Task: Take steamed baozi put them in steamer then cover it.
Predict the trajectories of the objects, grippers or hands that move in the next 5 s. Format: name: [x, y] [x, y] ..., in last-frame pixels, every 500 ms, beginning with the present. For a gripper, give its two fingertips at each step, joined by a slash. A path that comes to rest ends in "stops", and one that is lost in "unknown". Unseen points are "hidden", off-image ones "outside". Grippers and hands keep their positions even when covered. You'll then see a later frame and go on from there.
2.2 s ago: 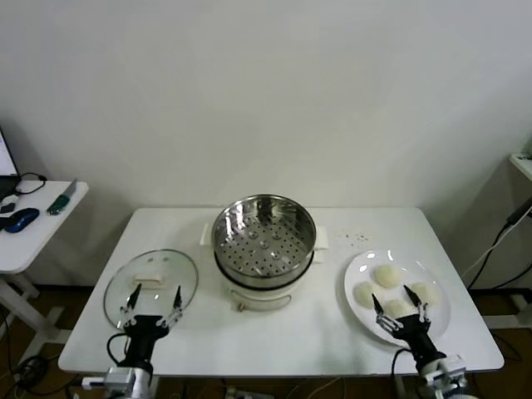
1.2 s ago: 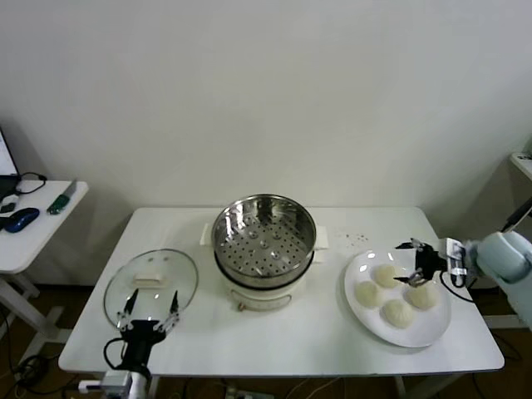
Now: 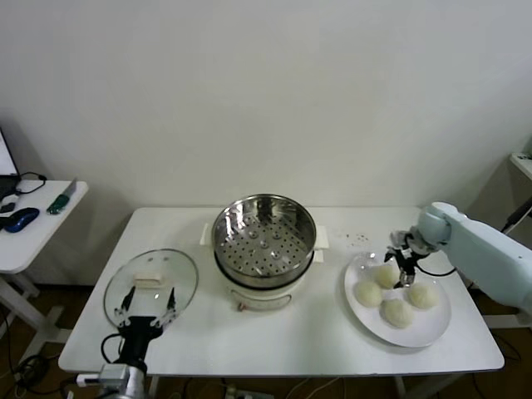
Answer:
white baozi: [387, 276] [385, 273] [378, 248] [342, 207] [291, 193] [272, 213] [266, 223] stops
robot's left gripper: [136, 284]/[174, 285] [136, 285]/[174, 286] [135, 287]/[174, 288] [139, 290]/[177, 292] [137, 292]/[175, 294] [133, 294]/[172, 295] [131, 297]/[171, 298] [130, 299]/[170, 300] [134, 294]/[174, 295] [137, 294]/[176, 296] [136, 298]/[175, 300]
robot's right gripper: [388, 265]/[397, 291] [388, 265]/[397, 287] [376, 235]/[389, 255] [326, 187]/[350, 200] [267, 198]/[294, 201] [257, 217]/[283, 217] [255, 225]/[283, 224] [257, 212]/[287, 214] [299, 195]/[322, 217] [362, 229]/[373, 258] [382, 270]/[392, 299]

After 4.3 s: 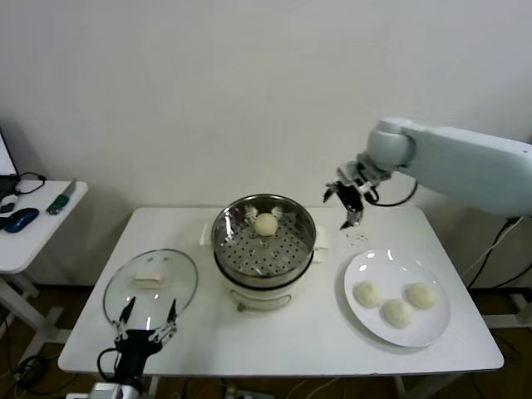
white baozi: [367, 293] [367, 293] [367, 293] [367, 293] [367, 292] [369, 263] [337, 213] [298, 217] [260, 234] [242, 244] [242, 244]
robot's left gripper: [137, 294]/[176, 296] [136, 297]/[175, 299] [136, 301]/[175, 302] [135, 303]/[174, 305] [136, 303]/[175, 305] [137, 304]/[176, 305] [145, 304]/[183, 305] [144, 303]/[183, 304] stops
robot's right gripper: [340, 210]/[353, 238] [380, 256]/[389, 285] [380, 280]/[389, 309] [370, 281]/[379, 309] [369, 283]/[376, 307] [371, 254]/[377, 277] [335, 198]/[339, 221] [269, 201]/[273, 225] [247, 227]/[253, 251] [246, 231]/[253, 257] [274, 212]/[284, 239]

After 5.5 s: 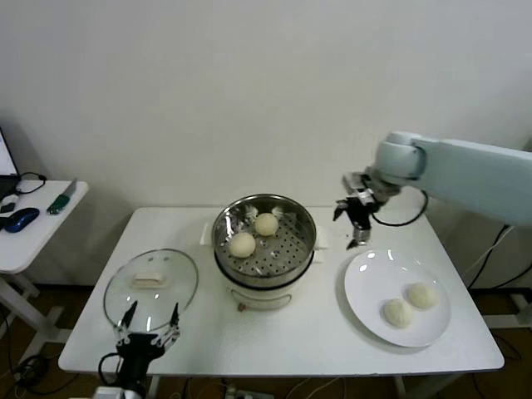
white baozi: [398, 313] [398, 313] [398, 313] [398, 313] [400, 308] [376, 259] [340, 228] [294, 239] [272, 252] [271, 260] [271, 260]
robot's left gripper: [138, 299]/[178, 300] [137, 298]/[177, 299] [135, 302]/[175, 303] [135, 306]/[175, 308] [134, 309]/[174, 310] [141, 313]/[181, 316] [139, 311]/[178, 313] [132, 315]/[172, 317] [130, 316]/[169, 317] [129, 319]/[169, 319] [131, 321]/[170, 321]
robot's right gripper: [347, 226]/[359, 255] [396, 273]/[410, 303] [403, 295]/[417, 326] [396, 299]/[409, 329] [398, 300]/[410, 325] [379, 252]/[398, 274] [315, 210]/[342, 222] [271, 230]/[299, 230] [261, 256]/[289, 252] [261, 263]/[292, 258] [267, 243]/[299, 241]

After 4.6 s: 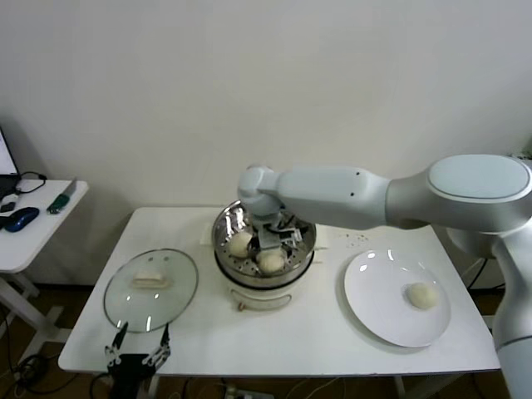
white baozi: [422, 295] [422, 295] [422, 295] [422, 295] [422, 295] [422, 295] [421, 294] [409, 276] [361, 225] [313, 205] [304, 216]
robot's left gripper: [130, 319]/[169, 320] [131, 320]/[171, 320] [137, 317]/[176, 319] [139, 316]/[178, 319] [138, 318]/[177, 321] [138, 319]/[178, 322] [138, 320]/[178, 323] [142, 319]/[181, 322] [153, 314]/[191, 320] [155, 308]/[193, 314] [151, 307]/[189, 313]
robot's right gripper: [260, 261]/[292, 256] [273, 236]/[305, 237] [329, 216]/[355, 237] [402, 244]/[419, 272] [424, 275]/[438, 304] [421, 283]/[434, 312] [421, 285]/[432, 311] [413, 268]/[422, 292] [361, 212]/[366, 235] [311, 197]/[314, 221] [293, 217]/[297, 240]

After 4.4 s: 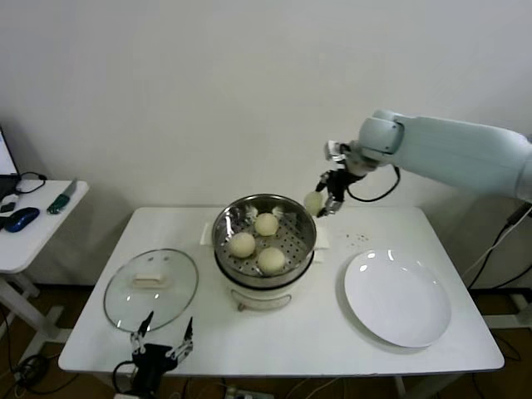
white baozi: [315, 203] [306, 214] [297, 225] [290, 234] stops
robot's left gripper: [156, 309]/[194, 315] [152, 308]/[190, 313] [151, 305]/[188, 310] [149, 305]/[187, 310] [144, 301]/[182, 305] [143, 292]/[182, 298] [129, 278]/[168, 288] [123, 264]/[151, 283] [143, 264]/[156, 286] [144, 263]/[150, 285] [145, 254]/[150, 275]
robot's right gripper: [320, 196]/[322, 219] [294, 214]/[298, 237] [294, 222]/[299, 247] [293, 217]/[298, 243] [305, 195]/[307, 224] [324, 187]/[313, 215] [350, 205]/[329, 226] [382, 237]/[356, 250] [399, 264]/[371, 274] [400, 278]/[372, 289] [397, 287]/[370, 299]

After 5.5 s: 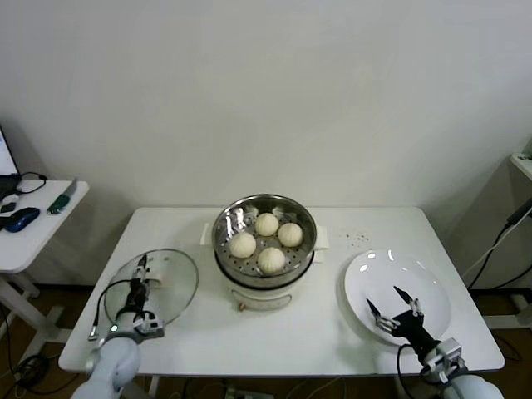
glass lid with white handle: [150, 290] [147, 288] [138, 273] [130, 257] [170, 242] [220, 229] [254, 225] [264, 231] [264, 233] stops
robot's left gripper: [146, 252]/[150, 267] [148, 259]/[149, 262] [138, 250]/[138, 252] [122, 227]/[123, 229] [155, 207]/[156, 209] [218, 194]/[219, 196] [254, 193]/[254, 195] [263, 198]/[263, 200] [263, 201]/[263, 203] [262, 202]/[262, 205] [261, 203]/[262, 207]
robot's right gripper: [392, 289]/[365, 302] [391, 289]/[364, 302] [395, 286]/[368, 299] [396, 279]/[369, 293] [390, 269]/[364, 283] [393, 264]/[367, 278] [401, 264]/[375, 278] [399, 265]/[373, 279] stops

